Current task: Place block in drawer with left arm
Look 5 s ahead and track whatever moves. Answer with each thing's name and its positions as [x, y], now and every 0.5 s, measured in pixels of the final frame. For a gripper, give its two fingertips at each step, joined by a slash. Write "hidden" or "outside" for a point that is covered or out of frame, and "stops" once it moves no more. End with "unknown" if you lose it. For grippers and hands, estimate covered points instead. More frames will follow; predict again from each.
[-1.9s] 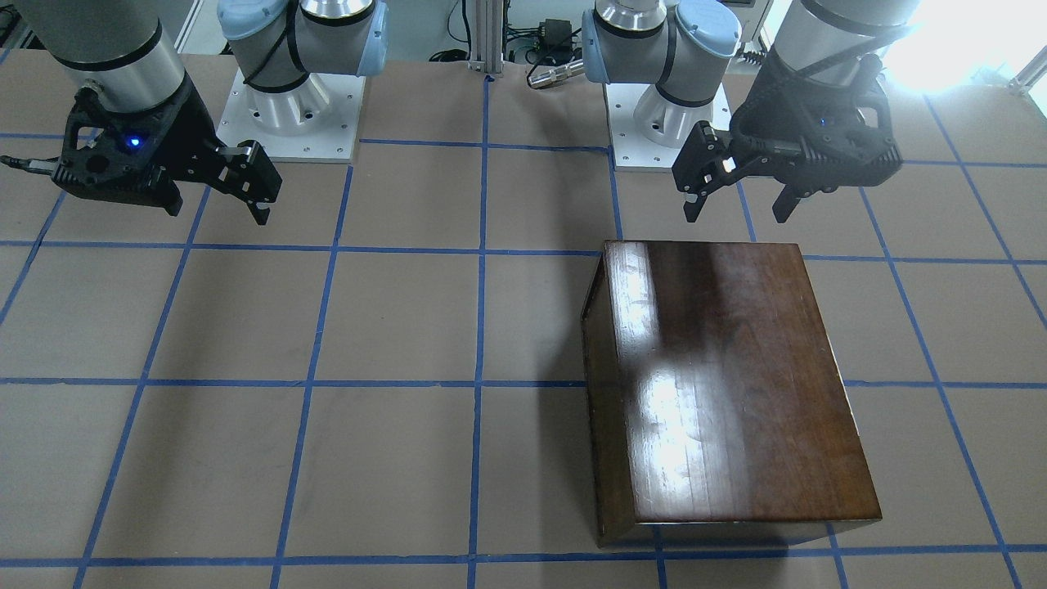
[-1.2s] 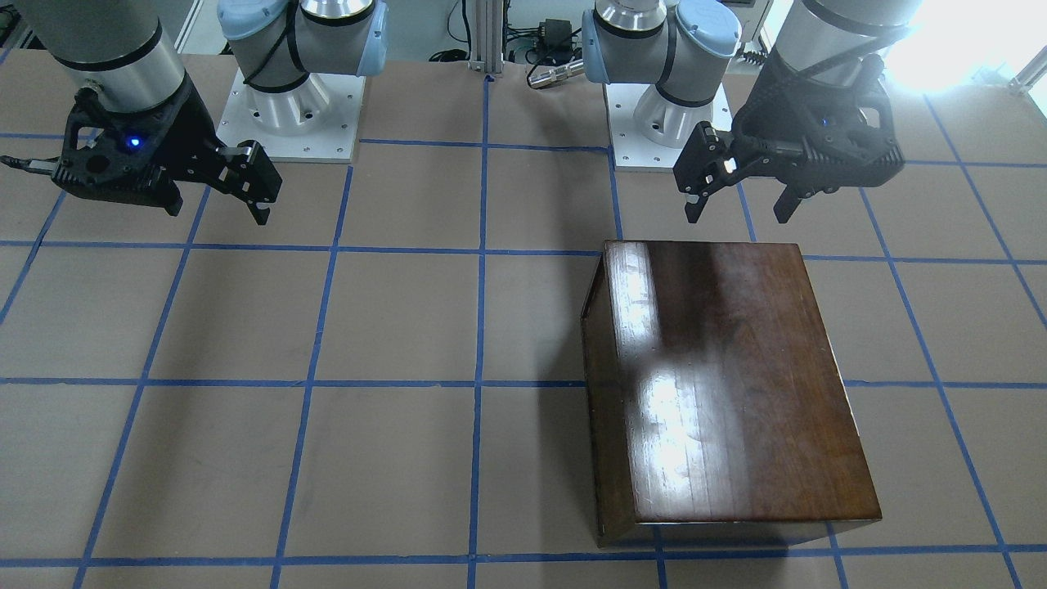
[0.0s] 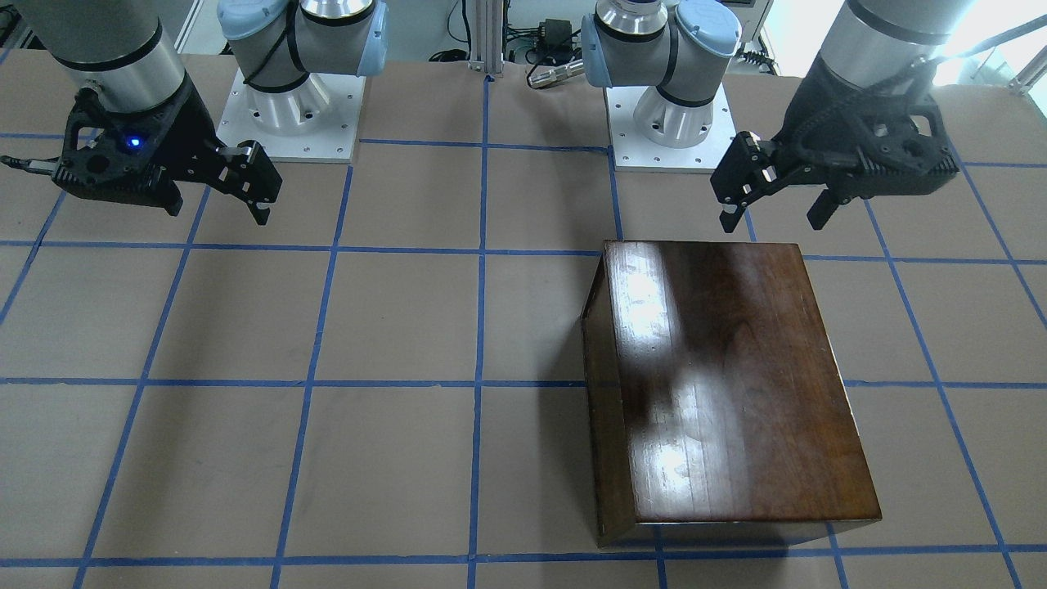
robot's left gripper: [804, 226]/[724, 228] [877, 264]/[799, 263] [930, 310]/[859, 308] [940, 343]/[878, 339] [928, 371]/[877, 364] [896, 388]/[854, 379] [874, 393]/[834, 381] [869, 395]/[829, 381] stops

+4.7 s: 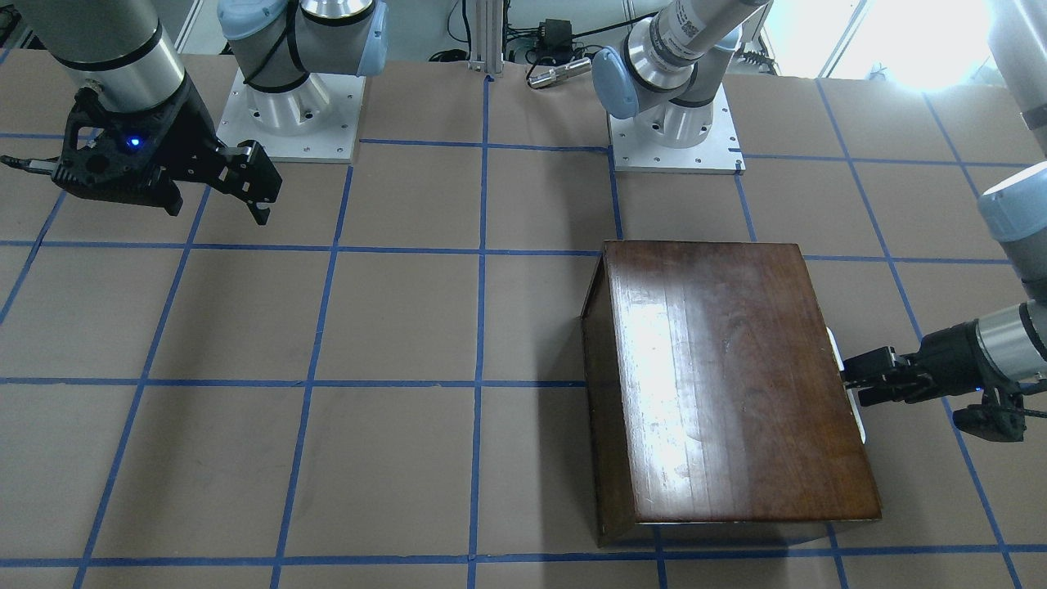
wooden drawer: [813, 386] [820, 386] [826, 386] [833, 386] [841, 386] [848, 386] [853, 386] [862, 387] [872, 388] stops
robot's left gripper: [857, 400]/[823, 388] [869, 394]/[835, 383] [879, 389]/[844, 378] [888, 383]/[852, 373] [899, 376]/[860, 366] [908, 373]/[868, 364] [918, 369]/[876, 360] [926, 364]/[886, 357] [939, 357]/[897, 350] [949, 353]/[906, 346] [951, 353]/[908, 347]

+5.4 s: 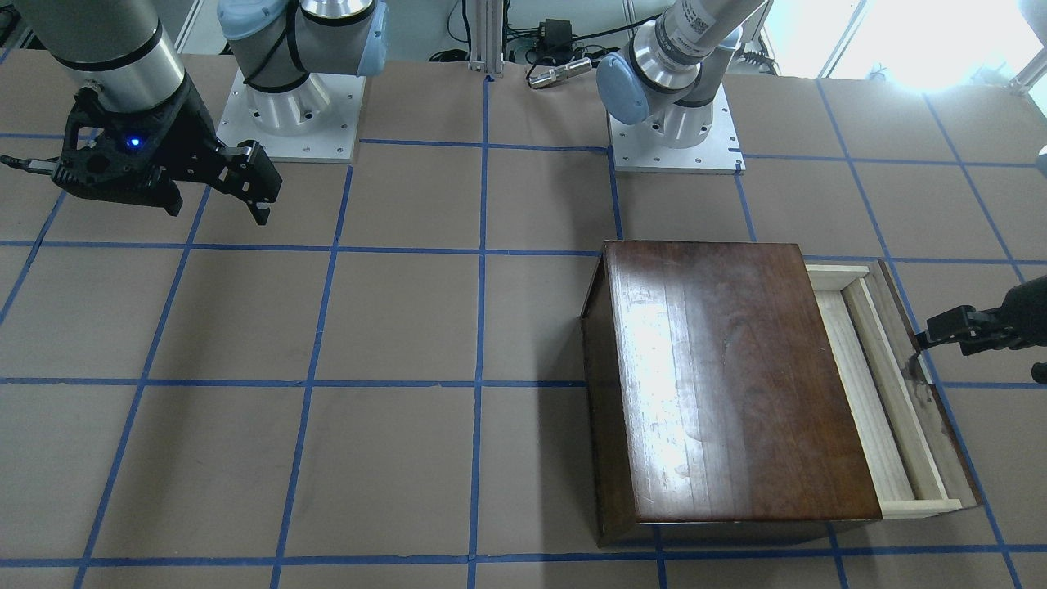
robot's left gripper: [958, 350]/[916, 345] [970, 349]/[926, 345] [1040, 377]/[990, 375] outside outside outside outside outside outside outside outside

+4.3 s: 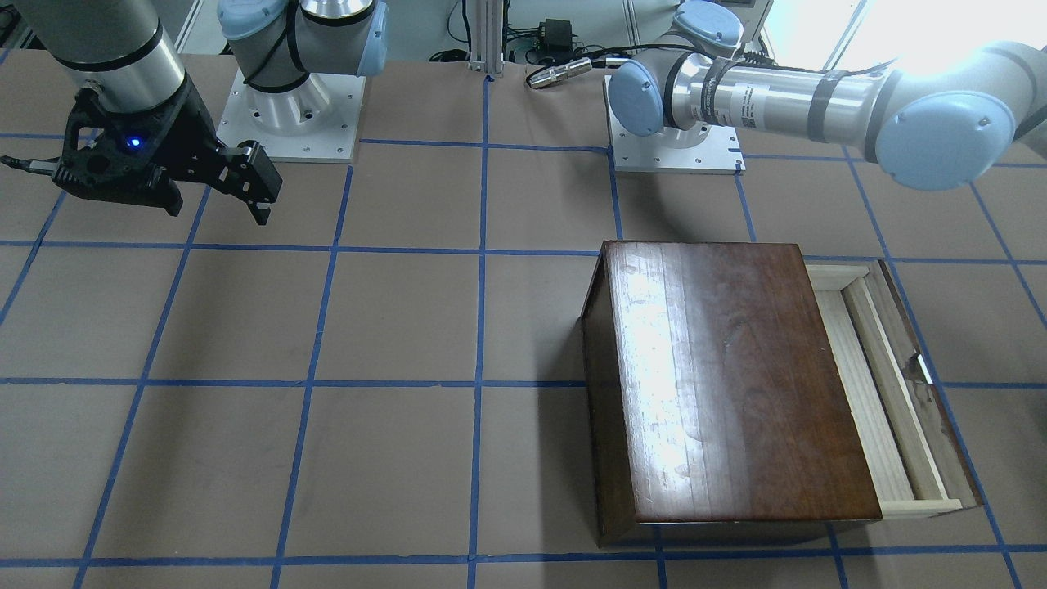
yellow block: hidden hidden hidden hidden hidden hidden [1044, 319] [1005, 331] [943, 349] [899, 364] [877, 373]
robot's left gripper: outside outside outside outside outside outside outside [1033, 329]/[991, 330] [955, 351]/[915, 352] [914, 361]/[876, 362] [890, 373]/[854, 375]

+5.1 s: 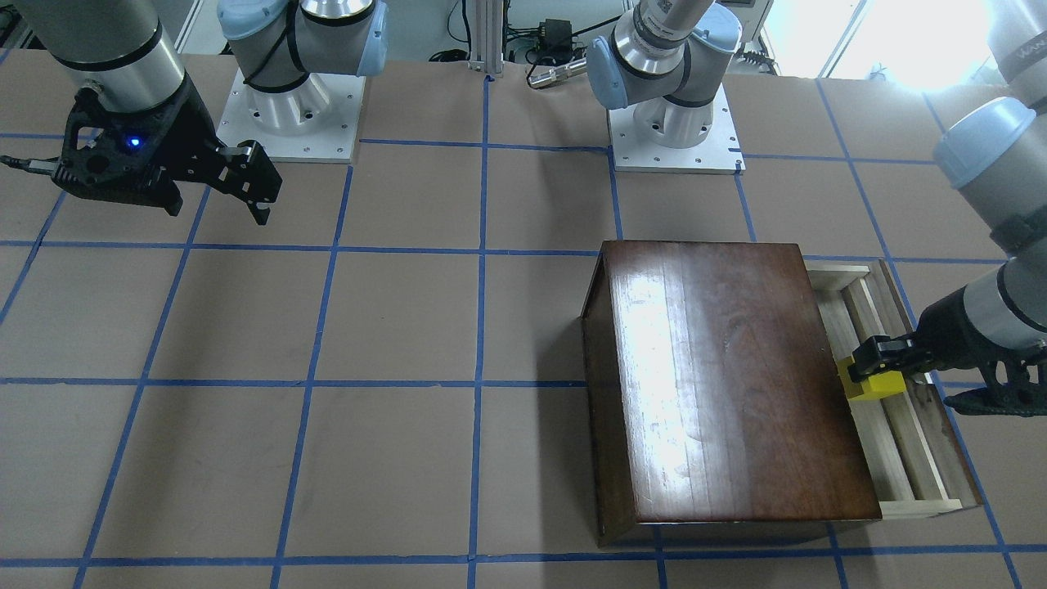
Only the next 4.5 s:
robot's left gripper: [888, 374]/[852, 376] [897, 374]/[845, 377] [919, 356]/[855, 358] [925, 297]/[856, 299] [878, 253]/[805, 259] [815, 228]/[736, 229] [767, 226]/[687, 223] stops

